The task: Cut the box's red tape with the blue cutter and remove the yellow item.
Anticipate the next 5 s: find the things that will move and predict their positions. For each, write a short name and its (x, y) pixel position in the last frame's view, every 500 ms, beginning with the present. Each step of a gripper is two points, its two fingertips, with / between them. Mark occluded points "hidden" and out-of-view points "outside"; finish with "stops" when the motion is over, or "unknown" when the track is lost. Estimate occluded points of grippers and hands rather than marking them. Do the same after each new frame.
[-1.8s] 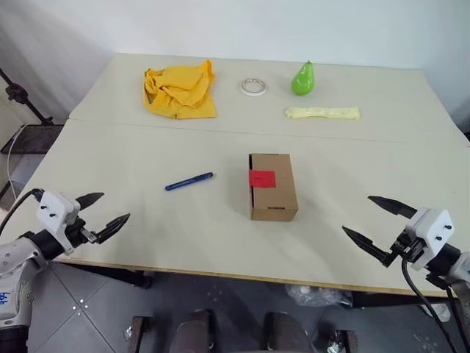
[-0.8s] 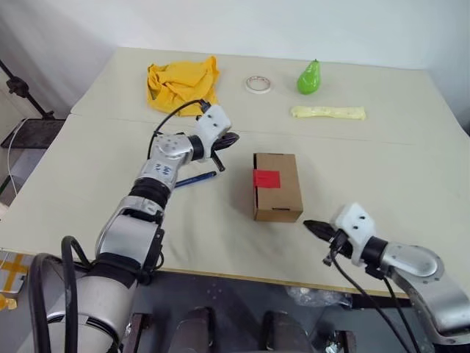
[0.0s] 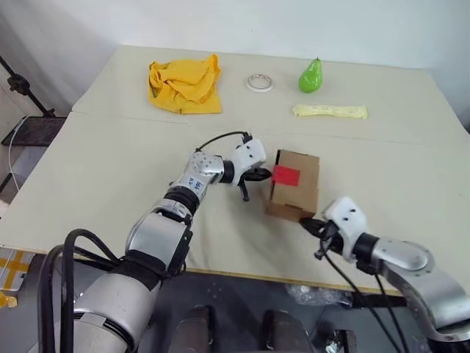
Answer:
cardboard box with red tape: (294, 185) (302, 181) (296, 177) (292, 197) (295, 212) (300, 209) (303, 203) (303, 204) (310, 204) stops
left gripper: (270, 172)/(272, 175) (270, 162)/(271, 165) (270, 168)/(270, 171) (270, 202)/(270, 205) (264, 180)/(264, 183) (265, 177)/(265, 179) (276, 218)/(275, 221) (277, 200)/(277, 203) (291, 212)/(290, 215) (241, 220)/(246, 227) (141, 212)/(155, 228)
right gripper: (300, 219)/(300, 222) (346, 205)/(344, 208) (323, 187)/(322, 190) (317, 196)/(317, 199) (328, 236)/(327, 239) (334, 227)/(333, 230) (334, 181)/(333, 184) (334, 201)/(333, 204) (329, 197)/(329, 200) (325, 186)/(322, 200) (312, 187)/(305, 220)

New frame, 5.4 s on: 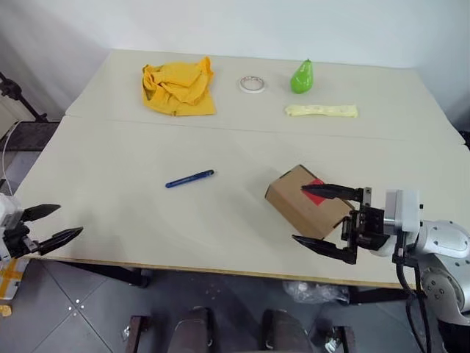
blue cutter: (190, 179) (190, 180) (191, 182) (206, 195) (241, 226) (262, 248) (263, 250) (263, 253) (259, 244) (253, 232) (253, 218)
left gripper: (61, 206)/(83, 228) (107, 195)/(122, 211) (162, 188)/(167, 195) (199, 195)/(200, 199) (231, 222)/(231, 227) (251, 240)/(251, 246) (252, 243)/(251, 249) (253, 246)/(252, 252) (248, 238)/(248, 244) (242, 227)/(242, 234) (241, 213)/(241, 221)
right gripper: (301, 188)/(292, 236) (321, 187)/(305, 233) (337, 187)/(316, 232) (334, 195)/(314, 231) (308, 227)/(301, 243) (290, 246)/(289, 249) (287, 249)/(286, 253) (283, 253)/(282, 257) (288, 244)/(283, 254) (295, 233)/(286, 249) (296, 218)/(283, 233)

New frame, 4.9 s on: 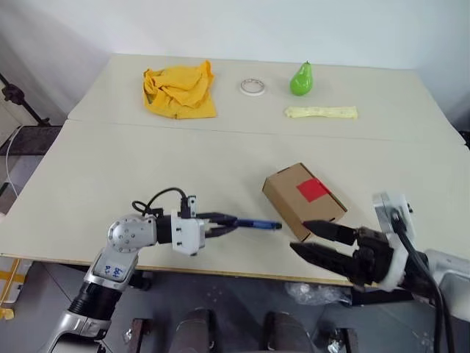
blue cutter: (249, 223) (260, 214) (264, 215) (264, 216) (290, 202) (331, 186) (370, 175) (363, 165) (352, 167) (348, 169) (341, 166)
left gripper: (238, 218)/(238, 226) (248, 208)/(248, 216) (251, 209)/(251, 217) (250, 210)/(250, 218) (220, 216)/(220, 223) (233, 208)/(233, 214) (287, 189)/(287, 193) (306, 188)/(305, 192) (306, 189)/(306, 193) (303, 189)/(303, 192) (301, 189)/(301, 193)
right gripper: (302, 224)/(289, 245) (281, 213)/(271, 220) (273, 214)/(266, 220) (270, 215)/(264, 219) (303, 202)/(297, 208) (348, 187)/(342, 193) (384, 175)/(377, 180) (375, 164)/(369, 170) (363, 165)/(358, 171) (358, 166)/(353, 172) (351, 162)/(348, 167)

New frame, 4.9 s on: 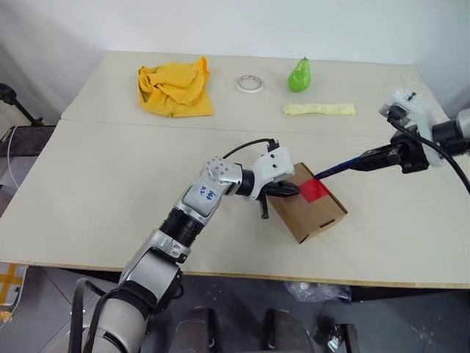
cardboard box with red tape: (305, 202) (305, 203) (311, 206) (311, 207) (311, 209) (311, 210) (311, 211) (310, 211) (308, 210) (308, 209) (303, 208)
blue cutter: (342, 166) (337, 164) (347, 171) (351, 175) (354, 180) (358, 184) (361, 186) (363, 193) (378, 209) (416, 196) (422, 202)
left gripper: (300, 188)/(300, 192) (302, 191)/(302, 195) (307, 193)/(307, 197) (307, 194)/(307, 198) (307, 196)/(307, 199) (308, 196)/(308, 200) (308, 197)/(308, 201) (306, 198)/(306, 201) (305, 198)/(305, 201) (260, 190)/(260, 194) (230, 213)/(230, 215)
right gripper: (352, 163)/(349, 168) (346, 158)/(343, 164) (357, 166)/(355, 172) (364, 174)/(361, 180) (371, 181)/(367, 187) (377, 187)/(373, 194) (381, 190)/(377, 196) (380, 197)/(376, 204) (397, 213)/(392, 220) (428, 205)/(422, 210) (424, 204)/(416, 210)

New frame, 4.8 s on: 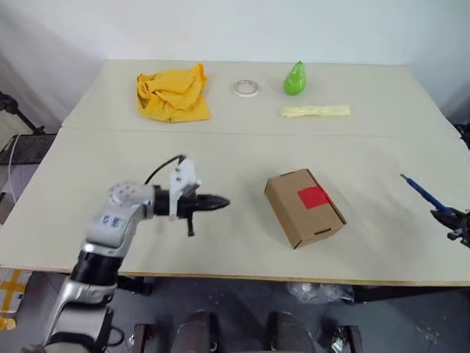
cardboard box with red tape: (304, 208) (300, 207) (289, 209) (273, 214) (266, 218) (269, 218) (268, 218) (272, 218) stops
blue cutter: (428, 196) (413, 211) (417, 214) (418, 215) (418, 215) (421, 214) (420, 215) (420, 215) (418, 217) (417, 217) hidden
left gripper: (230, 201)/(230, 204) (230, 231)/(230, 233) (251, 224)/(251, 227) (247, 227)/(247, 230) (226, 217)/(226, 219) (248, 204)/(248, 207) (268, 203)/(268, 206) (270, 205)/(270, 208) (268, 207)/(268, 210) stops
right gripper: (438, 207)/(430, 212) (403, 199)/(394, 208) (337, 207)/(333, 212) (298, 220)/(298, 224) (307, 210)/(299, 219) (308, 195)/(292, 206) (311, 200)/(292, 211) (319, 200)/(297, 215) (323, 209)/(304, 224) (310, 206)/(306, 211) (297, 214)/(297, 217)

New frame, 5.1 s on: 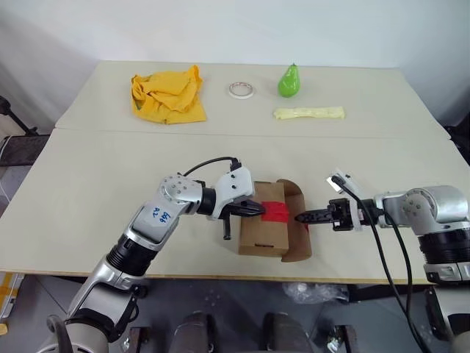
cardboard box with red tape: (272, 220) (272, 219) (282, 218) (352, 205) (357, 208) (362, 210) (364, 210) (367, 208) (370, 207) (362, 206) (360, 206)
left gripper: (266, 209)/(266, 212) (264, 209)/(264, 212) (271, 210)/(271, 213) (325, 210)/(325, 213) (322, 210)/(322, 213) (320, 209)/(320, 212) (320, 210)/(320, 213) (311, 210)/(311, 213) (302, 210)/(302, 213) (313, 201)/(313, 204) (351, 202)/(351, 205)
right gripper: (295, 217)/(295, 219) (289, 216)/(288, 219) (298, 211)/(297, 214) (363, 180)/(361, 184) (363, 187)/(361, 191) (363, 194)/(361, 198) (367, 194)/(365, 198) (373, 192)/(371, 196) (379, 190)/(376, 194) (363, 191)/(360, 195) (357, 192)/(355, 195)

